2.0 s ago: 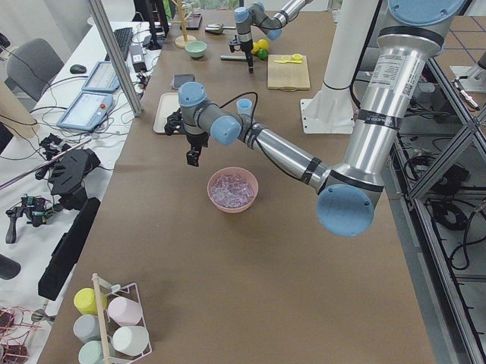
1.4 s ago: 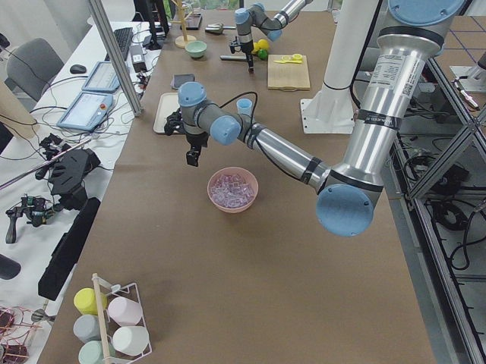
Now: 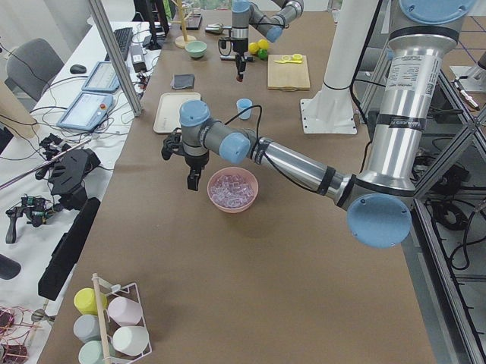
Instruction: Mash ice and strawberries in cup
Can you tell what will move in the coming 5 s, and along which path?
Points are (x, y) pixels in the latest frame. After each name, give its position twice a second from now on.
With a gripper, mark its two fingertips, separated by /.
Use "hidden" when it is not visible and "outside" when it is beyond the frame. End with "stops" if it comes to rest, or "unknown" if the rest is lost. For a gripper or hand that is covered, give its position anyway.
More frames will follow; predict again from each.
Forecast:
small red strawberry: (239, 80) (241, 89) (243, 99) hidden hidden hidden hidden hidden hidden hidden hidden
robot's left gripper: (195, 189)/(201, 169) (198, 198)/(204, 178) (198, 199)/(204, 179) (198, 199)/(203, 179) (197, 201)/(202, 180) (193, 209)/(197, 187) (185, 227)/(192, 204) (181, 227)/(188, 203) stops
robot's right gripper: (241, 78)/(239, 76) (241, 93)/(240, 90) (243, 99)/(242, 97) (245, 102)/(243, 98) (237, 92)/(234, 85) (224, 71)/(224, 64) (220, 57)/(220, 49) (223, 58)/(224, 50) (226, 60)/(226, 55) (227, 60)/(228, 57) (223, 58)/(223, 56)

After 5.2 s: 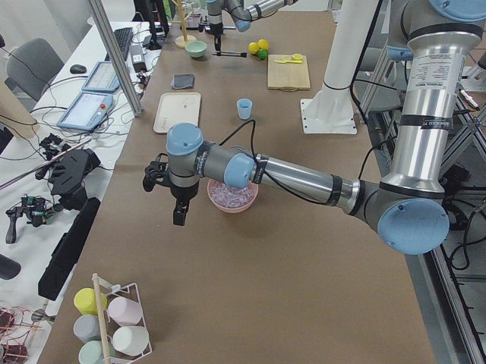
metal muddler with black tip: (229, 54) (233, 64) (236, 73) (235, 80) (234, 87) (235, 90) (237, 92) (240, 93) (240, 92) (238, 90) (236, 88)
robot's left gripper: (181, 224)/(188, 200) (184, 228)/(191, 204) (188, 233)/(194, 209) stops
robot's right gripper: (219, 56)/(220, 54) (216, 51)/(216, 50) (225, 70)/(224, 68) (227, 72)/(224, 71) (225, 80)/(222, 78) (228, 81)/(225, 80) (230, 80)/(227, 79) (233, 85)/(230, 83) (234, 85)/(230, 83) (231, 74)/(227, 72) (229, 80)/(226, 78)

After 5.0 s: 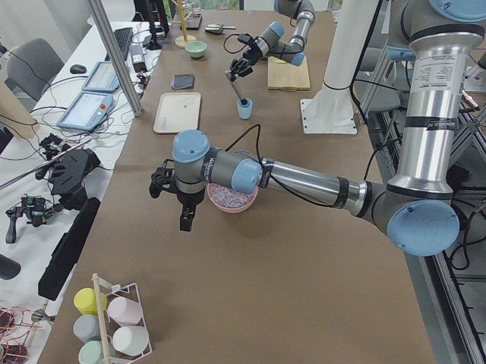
metal muddler with black tip: (236, 88) (238, 91) (236, 91) (229, 83) (224, 72) (221, 62) (225, 57) (231, 60) (235, 61) stops
robot's right gripper: (229, 80)/(226, 79) (230, 86)/(227, 84) (230, 86)/(227, 84) (222, 76)/(219, 74) (211, 62)/(209, 61) (209, 57)/(208, 56) (212, 57)/(212, 55) (221, 62)/(221, 60) (226, 64)/(226, 62) (226, 65)/(226, 62) (221, 58)/(222, 52)

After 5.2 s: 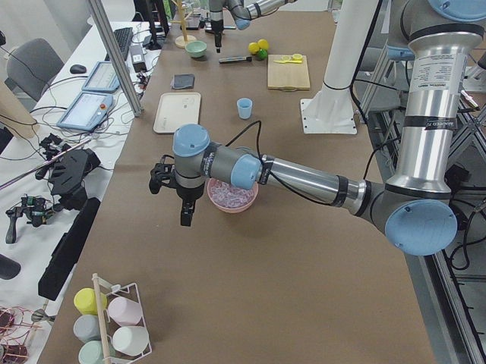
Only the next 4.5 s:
robot's left gripper: (187, 224)/(193, 201) (185, 234)/(192, 210) (179, 245)/(188, 220) (182, 248)/(193, 221) (184, 256)/(196, 229) (192, 279)/(201, 250) (205, 289)/(212, 260) (214, 291)/(220, 262) stops
robot's right gripper: (219, 53)/(220, 48) (214, 38)/(215, 33) (215, 21)/(215, 16) (231, 11)/(230, 6) (241, 6)/(241, 1) stops

